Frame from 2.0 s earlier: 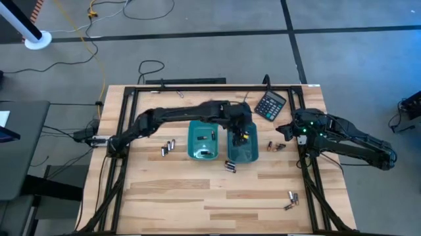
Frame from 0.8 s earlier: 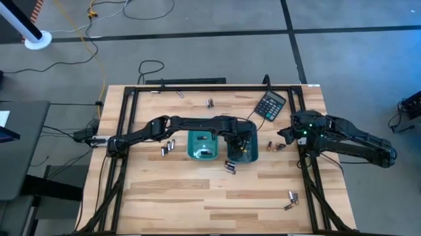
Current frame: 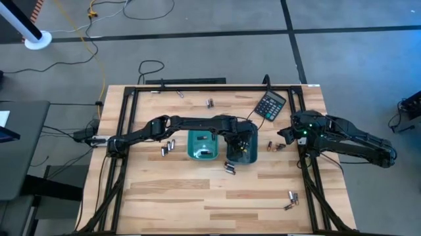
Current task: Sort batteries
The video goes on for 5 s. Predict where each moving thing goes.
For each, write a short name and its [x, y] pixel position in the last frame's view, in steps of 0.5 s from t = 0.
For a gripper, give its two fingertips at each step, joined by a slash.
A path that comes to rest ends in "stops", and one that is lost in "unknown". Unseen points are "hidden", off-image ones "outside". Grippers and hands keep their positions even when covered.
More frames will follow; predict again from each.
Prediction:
copper and black battery: [280, 145] [280, 145] [280, 145] [280, 145] hidden hidden hidden hidden hidden hidden [273, 122]
robot's left gripper: [237, 140]/[239, 149] [237, 138]/[240, 147] [235, 129]/[237, 140] [238, 138]/[238, 150] [223, 132]/[226, 143] [210, 131]/[213, 141] stops
robot's right gripper: [277, 133]/[280, 131] [277, 133]/[280, 131] [276, 132]/[279, 130] [274, 131]/[276, 129] [273, 137]/[275, 134] [279, 147]/[281, 142] [280, 147]/[282, 142] [283, 148]/[285, 144] [282, 147]/[283, 146] [284, 143]/[285, 142] [276, 131]/[277, 130]

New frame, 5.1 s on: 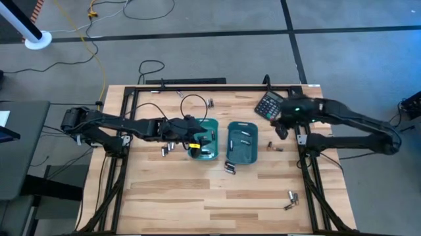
copper and black battery: [273, 122] [238, 119] [203, 123] hidden hidden hidden hidden hidden [205, 128] stops
robot's left gripper: [208, 131]/[212, 141] [189, 123]/[191, 133] [174, 117]/[177, 127] [162, 112]/[166, 123] [159, 111]/[163, 121] [158, 110]/[163, 120] [158, 109]/[163, 119] [157, 111]/[162, 121] [158, 113]/[163, 123] [167, 125]/[168, 136] [173, 142]/[174, 154]
robot's right gripper: [271, 125]/[271, 125] [236, 122]/[236, 121] [204, 130]/[205, 129] [202, 138]/[203, 137] [205, 141]/[206, 139] [205, 141]/[206, 138] [205, 141]/[206, 138] [203, 133]/[205, 129] [216, 144]/[217, 141] [236, 177]/[238, 173] [242, 195]/[244, 191]

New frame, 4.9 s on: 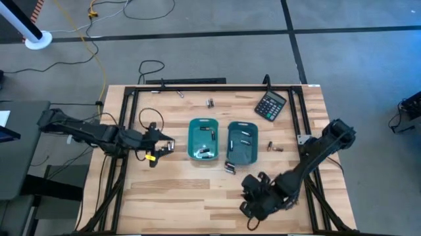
robot's left gripper: [173, 139]/[174, 151] [172, 150]/[172, 161] stops
robot's right gripper: [241, 195]/[244, 191] [239, 201]/[243, 195] [233, 188]/[239, 182] [230, 179]/[235, 174] [229, 171]/[233, 167] [222, 173]/[226, 168] [222, 170]/[224, 165] [220, 161]/[223, 156] [234, 160]/[237, 155] [256, 176]/[261, 174] [239, 190]/[247, 189]

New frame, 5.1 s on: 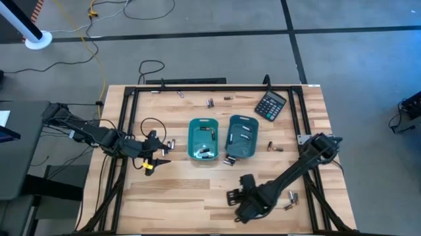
silver and black battery: [228, 163] [228, 163] [228, 163] [228, 163] [228, 163] [224, 162] [220, 162] [218, 163] hidden hidden hidden
robot's right gripper: [234, 192]/[243, 190] [220, 182]/[232, 182] [218, 172]/[229, 168] [225, 170]/[237, 168] [225, 164]/[237, 163] [218, 164]/[230, 162] [214, 169]/[225, 166] [211, 173]/[222, 168] [211, 172]/[219, 165] [214, 170]/[218, 165] [215, 171]/[217, 168]

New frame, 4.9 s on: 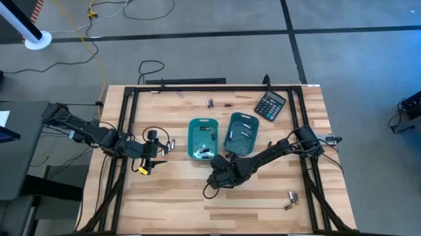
robot's left gripper: [169, 149]/[168, 161] [170, 149]/[168, 161] [169, 149]/[168, 161] [169, 149]/[169, 161] [169, 149]/[169, 161] [168, 140]/[171, 151] [166, 122]/[171, 133] [161, 112]/[168, 121] [157, 107]/[165, 115] [158, 109]/[167, 116] [163, 113]/[170, 121]
robot's right gripper: [215, 170]/[217, 167] [216, 173]/[217, 171] [219, 177]/[221, 175] [232, 168]/[234, 166] [239, 149]/[240, 147] [253, 127]/[255, 125] [238, 133]/[240, 132] [239, 132]/[240, 131] [240, 133]/[241, 132] [239, 134]/[245, 131] [243, 128]/[248, 124]

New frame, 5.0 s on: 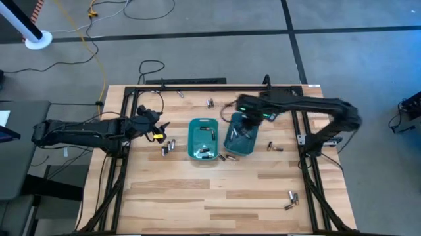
robot's left gripper: [163, 113]/[170, 121] [173, 118]/[178, 127] [153, 121]/[164, 125] [154, 145]/[164, 144] [155, 150]/[164, 149] [151, 153]/[161, 153] [148, 154]/[154, 155] [150, 153]/[152, 154] [154, 147]/[156, 148] [171, 119]/[173, 120] [213, 99]/[214, 101]
robot's right gripper: [243, 128]/[248, 124] [269, 139]/[272, 135] [272, 143]/[275, 139] [271, 144]/[275, 139] stops

